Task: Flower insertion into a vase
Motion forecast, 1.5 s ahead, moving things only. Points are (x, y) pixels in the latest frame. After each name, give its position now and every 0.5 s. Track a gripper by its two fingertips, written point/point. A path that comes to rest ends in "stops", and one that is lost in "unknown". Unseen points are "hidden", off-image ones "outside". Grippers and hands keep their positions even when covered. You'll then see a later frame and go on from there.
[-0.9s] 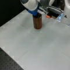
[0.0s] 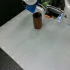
white robot gripper: (32, 11)/(39, 16) (31, 10)/(40, 14) (34, 12)/(45, 16) (38, 16)/(49, 20)

